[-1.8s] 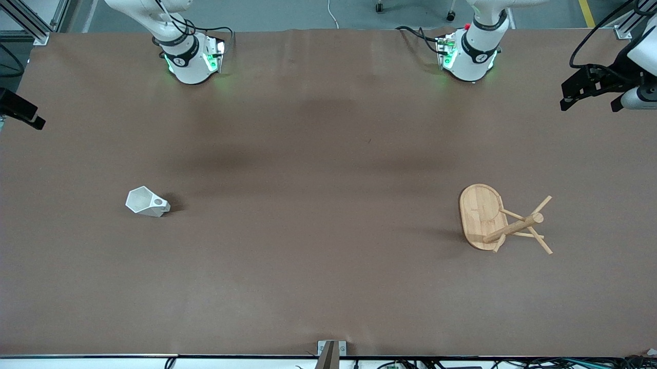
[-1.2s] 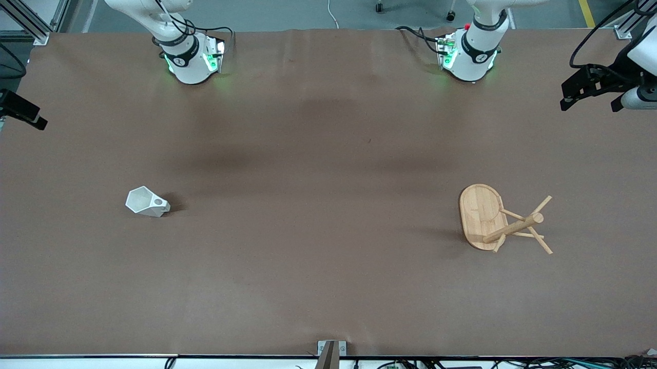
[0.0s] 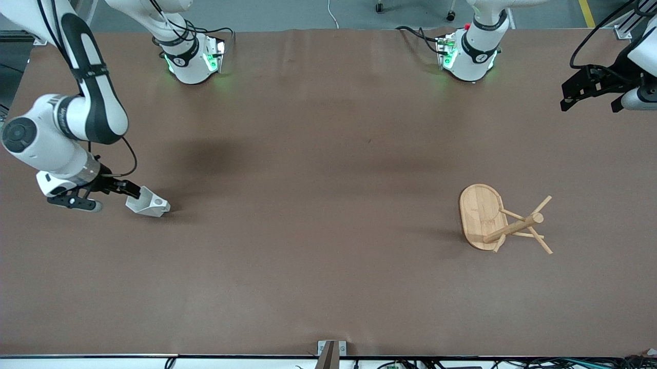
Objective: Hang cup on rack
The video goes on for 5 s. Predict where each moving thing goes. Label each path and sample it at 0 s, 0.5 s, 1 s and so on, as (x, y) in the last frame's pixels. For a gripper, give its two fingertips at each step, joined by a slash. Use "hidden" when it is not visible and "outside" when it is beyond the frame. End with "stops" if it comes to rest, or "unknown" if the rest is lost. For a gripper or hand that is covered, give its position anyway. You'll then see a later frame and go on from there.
white faceted cup: (147, 202) (147, 202) (148, 202) (150, 204) (220, 190) (295, 157) (322, 137) (338, 129) stops
robot's left gripper: (564, 108)/(611, 109) (564, 108)/(611, 109) (564, 108)/(611, 109) (562, 108)/(609, 109) (555, 103)/(601, 107) (469, 82)/(507, 100) (398, 63)/(429, 93) (365, 71)/(389, 107) (352, 90)/(371, 126) (348, 102)/(365, 136) (342, 108)/(359, 142)
robot's right gripper: (107, 190)/(135, 195) (124, 197)/(144, 201) (134, 200)/(136, 200) (134, 205)/(136, 205) (211, 193)/(212, 192) (289, 159)/(290, 159) (318, 137)/(319, 136) (334, 128)/(335, 128) stops

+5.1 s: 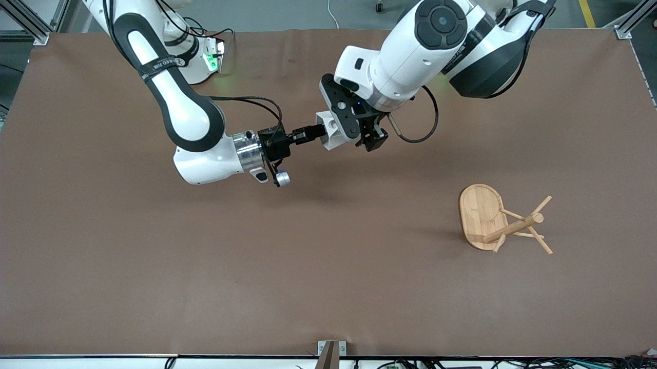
white faceted cup: (342, 127) (342, 128) (343, 129) (344, 134) (346, 140) (354, 154) (394, 180) (432, 196) (442, 208) (460, 215) (476, 216)
robot's left gripper: (342, 108)/(358, 142) (341, 110)/(358, 143) (343, 113)/(357, 140) (344, 113)/(358, 140) (347, 117)/(362, 142) (354, 132)/(378, 150) (389, 162)/(418, 170) (420, 179)/(449, 182) (430, 197)/(457, 198) (448, 202)/(474, 206) (466, 203)/(492, 206)
robot's right gripper: (338, 125)/(339, 125) (339, 125)/(340, 125) (340, 127)/(340, 127) (339, 124)/(341, 124) (281, 155)/(292, 158) (168, 184)/(193, 187) (63, 172)/(99, 177) (1, 119)/(43, 127) outside/(42, 127) (2, 118)/(47, 121) (2, 118)/(47, 121)

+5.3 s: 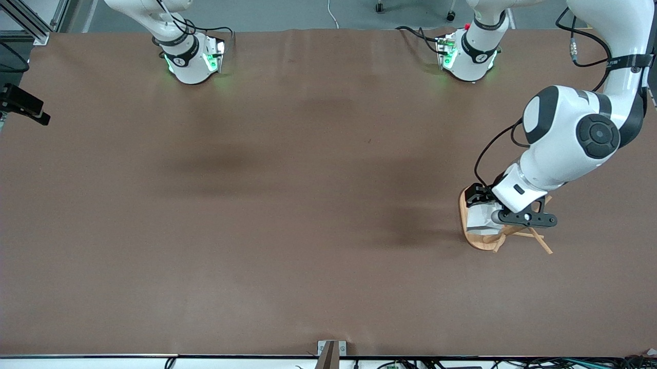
white faceted cup: (483, 216) (491, 218) (498, 225) (504, 232) (502, 224) stops
robot's left gripper: (470, 204)/(496, 207) (476, 205)/(502, 207) (479, 205)/(505, 207) (480, 206)/(512, 209) (498, 191)/(534, 194) (534, 160)/(577, 162) (555, 124)/(600, 126) (547, 115)/(592, 115) (547, 118)/(592, 119) stops

